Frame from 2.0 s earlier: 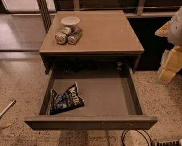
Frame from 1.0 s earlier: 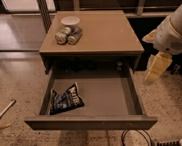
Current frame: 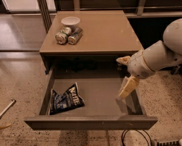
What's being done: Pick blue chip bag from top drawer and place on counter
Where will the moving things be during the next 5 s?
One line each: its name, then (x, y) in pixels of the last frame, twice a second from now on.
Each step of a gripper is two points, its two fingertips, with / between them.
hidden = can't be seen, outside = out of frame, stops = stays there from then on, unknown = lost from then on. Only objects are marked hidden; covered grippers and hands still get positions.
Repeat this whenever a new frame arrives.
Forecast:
blue chip bag: (66, 101) (66, 101) (66, 101) (66, 101) (66, 101) (66, 101) (66, 101) (66, 101) (65, 101) (64, 99) (63, 94)
robot gripper: (119, 99)/(117, 60) (108, 106)/(103, 68) (96, 109)/(91, 73) (90, 109)/(85, 74) (86, 106)/(83, 73) (83, 103)/(80, 72) (78, 103)/(75, 74) (73, 106)/(70, 79) (71, 108)/(67, 84) (68, 106)/(65, 87) (66, 101)/(67, 88)

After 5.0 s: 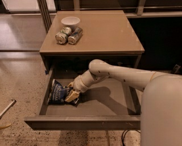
blue chip bag: (63, 94) (67, 92) (78, 86) (85, 74) (91, 62) (92, 51) (94, 39) (93, 33) (89, 29) (89, 29) (91, 33)
robot gripper: (66, 101)/(67, 88) (70, 99)/(71, 86) (82, 92)/(83, 80) (88, 81)/(89, 68) (94, 70)/(96, 56) (96, 59)/(98, 46) (97, 48)/(100, 36) (95, 42)/(100, 32) (91, 37)/(97, 29) (89, 36)/(95, 28) (90, 38)/(96, 31)

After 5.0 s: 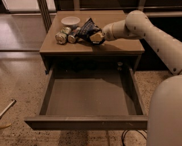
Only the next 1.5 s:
blue chip bag: (91, 33) (92, 34) (91, 35) (91, 36)
robot gripper: (90, 38)/(96, 31) (91, 40)/(96, 32) (89, 43)/(95, 31) (87, 45)/(94, 29)

